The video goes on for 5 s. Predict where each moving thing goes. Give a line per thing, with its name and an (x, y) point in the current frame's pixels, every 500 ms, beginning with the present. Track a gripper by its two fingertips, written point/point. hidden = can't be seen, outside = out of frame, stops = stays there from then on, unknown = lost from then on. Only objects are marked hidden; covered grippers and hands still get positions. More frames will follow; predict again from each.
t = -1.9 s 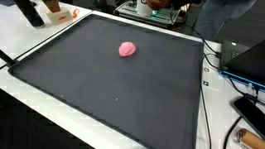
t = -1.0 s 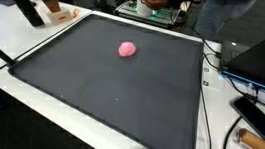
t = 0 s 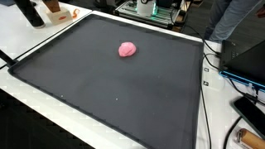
thin wooden stick: hidden hidden hidden hidden hidden (121, 9) (111, 22) (108, 32) (108, 35) (108, 38) (110, 40)
gripper: outside outside outside outside outside (114, 7)/(119, 6) (103, 19)/(107, 18) (101, 30)/(104, 29) (102, 36)/(104, 35) (103, 38)/(105, 37) (102, 39)/(105, 38)

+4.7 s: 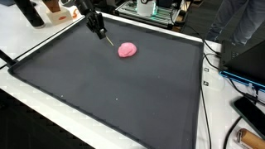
thin wooden stick: (108, 40) (111, 40) (113, 41) (120, 38) (126, 37) (128, 37) (129, 37) (133, 35) (139, 38) (144, 40) (147, 43)
gripper: (102, 39)/(105, 38) (103, 40)/(105, 39) (105, 40)/(108, 39) (112, 37)/(116, 37) (120, 35)/(125, 35) (124, 34)/(129, 35) (123, 34)/(129, 35) (129, 33)/(134, 35) (139, 34)/(144, 37) (144, 39)/(148, 43) (146, 43)/(149, 47)

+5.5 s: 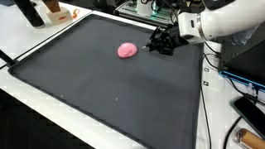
thin wooden stick: (147, 46) (146, 49) (145, 50) (145, 51) (140, 51) (137, 45) (137, 33) (137, 22) (138, 14) (137, 12) (134, 17)
gripper: (146, 46)/(149, 50) (145, 49)/(148, 53) (145, 49)/(147, 53) (144, 50)/(147, 54) (140, 51)/(143, 54) (134, 43)/(139, 46) (133, 29)/(138, 32) (133, 17)/(139, 19) (134, 7)/(139, 9) (133, 5)/(138, 7) (128, 10)/(133, 11)

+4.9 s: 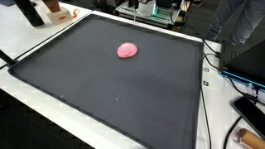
thin wooden stick: (135, 13) (129, 27) (129, 38) (129, 43) (130, 45) (129, 46) (129, 46) (128, 44) (126, 40) (125, 28) (128, 16)
gripper: (130, 7)/(136, 9) (124, 23)/(129, 23) (124, 35)/(129, 36) (125, 40)/(129, 41) (126, 43)/(130, 43) (125, 44)/(129, 45) (125, 44)/(129, 45) (124, 43)/(128, 44) (121, 38)/(126, 38) (119, 23)/(124, 24) (122, 9)/(127, 10)

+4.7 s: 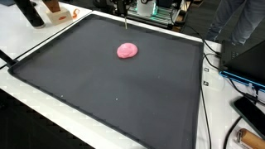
thin wooden stick: (125, 22) (130, 12) (130, 9) (130, 6) (129, 5) (126, 8) (121, 17) (118, 25) (116, 29) (114, 31) (113, 32)
gripper: (120, 16)/(125, 16) (124, 6)/(130, 6) (128, 3)/(134, 4) (130, 3)/(136, 3) (130, 2)/(135, 3) (120, 4)/(125, 3) (114, 14)/(118, 12) (110, 23)/(114, 21) (108, 28)/(111, 26) (107, 30)/(109, 29) (107, 32)/(109, 31)

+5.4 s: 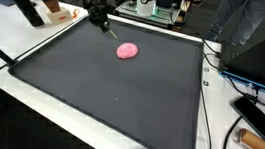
thin wooden stick: (112, 33) (111, 33) (112, 32) (114, 29) (117, 26) (122, 23) (123, 24) (123, 24) (127, 27) (131, 30) (135, 33)
gripper: (106, 32)/(108, 31) (105, 33)/(107, 31) (105, 31)/(108, 30) (107, 27)/(110, 27) (110, 23)/(115, 23) (116, 21)/(121, 21) (118, 20)/(123, 20) (118, 20)/(123, 21) (118, 20)/(123, 21) (123, 23)/(128, 24) (134, 34)/(139, 34)

